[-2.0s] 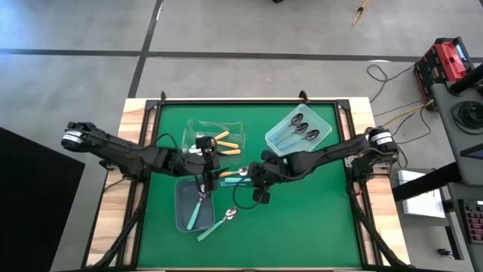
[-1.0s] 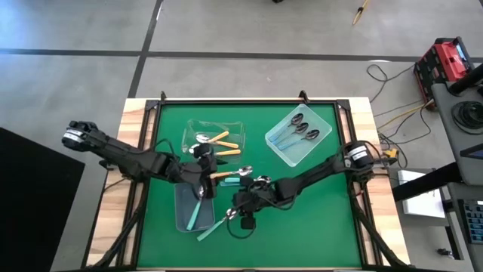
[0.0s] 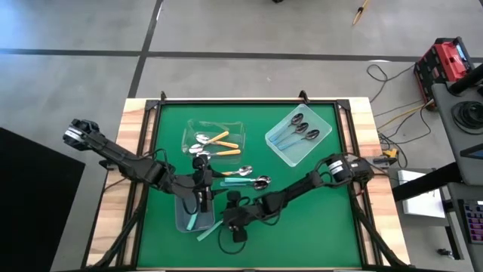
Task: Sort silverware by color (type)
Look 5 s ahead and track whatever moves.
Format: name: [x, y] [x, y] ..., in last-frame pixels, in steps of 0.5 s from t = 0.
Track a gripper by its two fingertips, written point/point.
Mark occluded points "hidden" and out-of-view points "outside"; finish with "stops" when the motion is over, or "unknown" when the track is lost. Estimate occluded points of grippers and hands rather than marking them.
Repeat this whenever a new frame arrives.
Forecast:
teal-handled spoon: [217, 224] [217, 224] [218, 224] [239, 215] [246, 206] [246, 205] [246, 205] [244, 203] [224, 195] [203, 194] [187, 197]
robot's left gripper: [226, 177]/[228, 189] [227, 177]/[228, 189] [227, 177]/[228, 189] [226, 188]/[227, 200] [238, 197]/[238, 209] [244, 197]/[245, 208] [245, 200]/[246, 205] [242, 200]/[242, 201] [222, 195]/[222, 196] [197, 194]/[198, 196] [183, 189]/[183, 190]
robot's right gripper: [221, 223]/[220, 213] [223, 223]/[222, 217] [227, 222]/[227, 222] [247, 211]/[247, 210] [251, 203]/[251, 203] [255, 200]/[255, 200] [254, 200]/[254, 200] [252, 203]/[251, 198] [256, 192]/[255, 182] [264, 178]/[263, 168] [262, 169]/[262, 159]

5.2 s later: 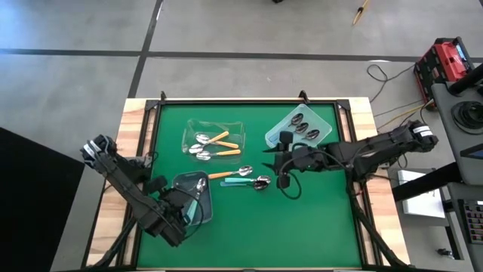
robot's right gripper: [262, 163]/[262, 153] [260, 157]/[262, 147] [258, 158]/[258, 147] [258, 157]/[259, 146] [258, 157]/[259, 146] [258, 156]/[259, 146] [259, 151]/[259, 141] stops

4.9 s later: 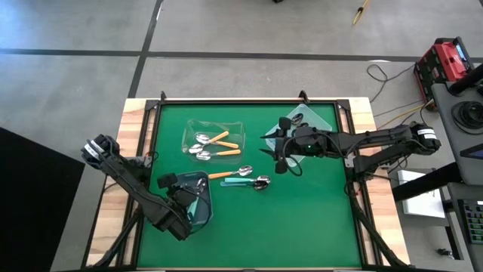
robot's left gripper: [185, 191]/[186, 192] [186, 192]/[186, 193] [185, 193]/[186, 194] [185, 193]/[186, 195] [185, 193]/[186, 195] [185, 193]/[186, 195] [184, 195]/[185, 196] [184, 195]/[185, 196] [183, 194]/[185, 198] [183, 193]/[185, 199] [198, 187]/[199, 194]
robot's right gripper: [259, 149]/[260, 139] [259, 149]/[260, 139] [259, 149]/[260, 139] [259, 149]/[260, 139] [259, 149]/[260, 139] [259, 149]/[260, 139] [259, 149]/[260, 139] [262, 151]/[263, 142] [266, 159]/[268, 150] stops

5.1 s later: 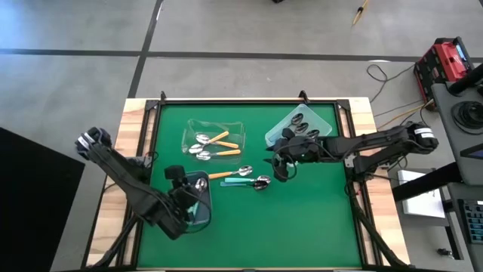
robot's left gripper: [197, 183]/[199, 190] [194, 168]/[196, 175] [189, 152]/[192, 159] [178, 136]/[183, 142] [175, 134]/[180, 139] [175, 134]/[180, 139] [176, 134]/[181, 139] [176, 134]/[181, 139] [176, 134]/[181, 139] [179, 138]/[184, 144] [192, 157]/[194, 164]
robot's right gripper: [263, 159]/[265, 151] [256, 161]/[259, 153] [251, 165]/[256, 158] [253, 172]/[258, 165] [249, 170]/[255, 165] [248, 171]/[254, 166] [248, 170]/[253, 166] [247, 170]/[250, 167] [248, 168]/[249, 168] [248, 167]/[248, 167] [250, 171]/[250, 171]

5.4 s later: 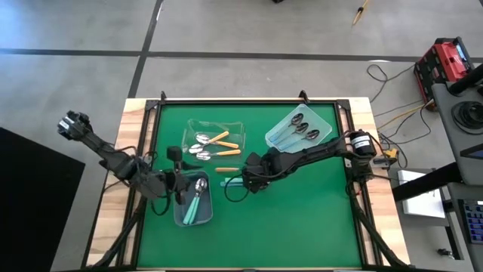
orange-handled spoon: [239, 170] [241, 170] [243, 169] [244, 169] [244, 169] [244, 169] [245, 170] [246, 169] [241, 170] [231, 165] [223, 153]
robot's left gripper: [202, 168]/[203, 175] [206, 159]/[207, 166] [206, 159]/[207, 166] [206, 159]/[207, 166] [206, 159]/[207, 166] [206, 159]/[207, 166] [207, 159]/[207, 166] [207, 159]/[208, 165] [203, 156]/[205, 163] [197, 151]/[199, 158] [184, 135]/[187, 142]
robot's right gripper: [257, 168]/[257, 168] [266, 171]/[266, 171] [265, 170]/[267, 168] [256, 173]/[258, 166] [244, 173]/[245, 167] [246, 172]/[248, 166] [249, 170]/[249, 169] [249, 169]/[249, 169] [248, 172]/[249, 172] [239, 169]/[239, 168] [227, 142]/[228, 142]

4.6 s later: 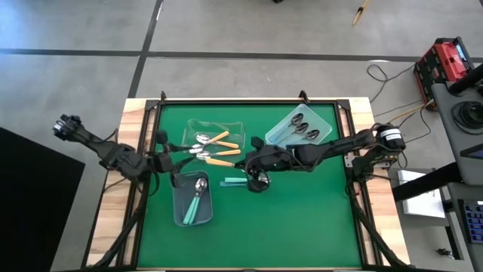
orange-handled spoon: [229, 164] [222, 151] [215, 138] [209, 128] [210, 132] [211, 136] [213, 139] stops
robot's left gripper: [195, 149]/[196, 156] [183, 134]/[186, 141] [177, 129]/[181, 136] [173, 126]/[177, 133] stops
robot's right gripper: [236, 166]/[236, 165] [226, 138]/[226, 137] [217, 126]/[217, 125] [215, 130]/[215, 129] [217, 135]/[217, 135] [217, 137]/[217, 137] [217, 140]/[217, 140] stops

